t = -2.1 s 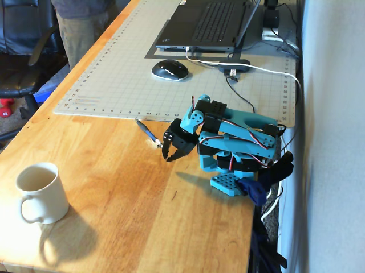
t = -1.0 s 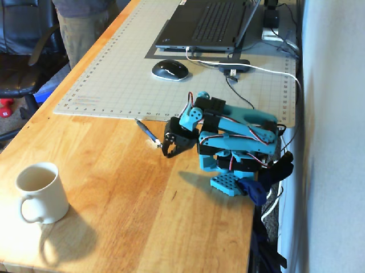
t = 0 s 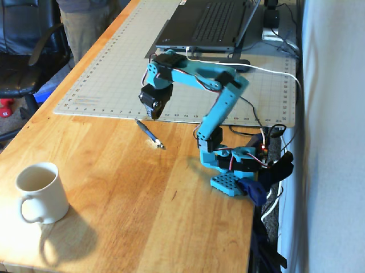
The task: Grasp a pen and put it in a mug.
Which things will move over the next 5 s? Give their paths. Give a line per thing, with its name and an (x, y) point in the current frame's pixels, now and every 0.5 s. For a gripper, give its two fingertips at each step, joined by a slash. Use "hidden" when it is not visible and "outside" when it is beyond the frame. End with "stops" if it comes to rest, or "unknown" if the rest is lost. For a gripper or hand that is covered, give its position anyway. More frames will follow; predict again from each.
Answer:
blue pen: (150, 134) (150, 134) (149, 134) (149, 134) (149, 134) (143, 127) (136, 119) (111, 109) (76, 97) (49, 99) (23, 135)
black gripper: (154, 119)/(156, 119) (144, 123)/(149, 119) (145, 133)/(157, 122) (146, 138)/(159, 128) (148, 139)/(159, 131) (143, 131)/(150, 126) (139, 123)/(142, 120) (115, 114)/(116, 112) (81, 106)/(81, 103) (53, 112)/(53, 108) (29, 146)/(31, 140)

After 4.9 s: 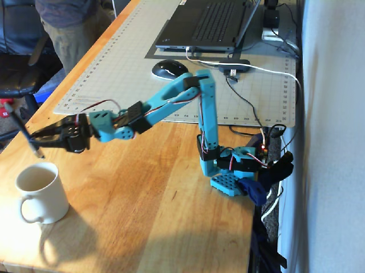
blue pen: (24, 130) (20, 153) (20, 163) (27, 177) (30, 184) (30, 188) stops
black gripper: (30, 142)/(31, 135) (27, 162)/(29, 157) (29, 173)/(31, 167) (38, 182)/(39, 171) (57, 167)/(57, 150) (103, 143)/(97, 119) (124, 136)/(120, 113) (132, 130)/(134, 118) (131, 123)/(143, 130) (137, 127)/(152, 141) (153, 145)/(161, 152)

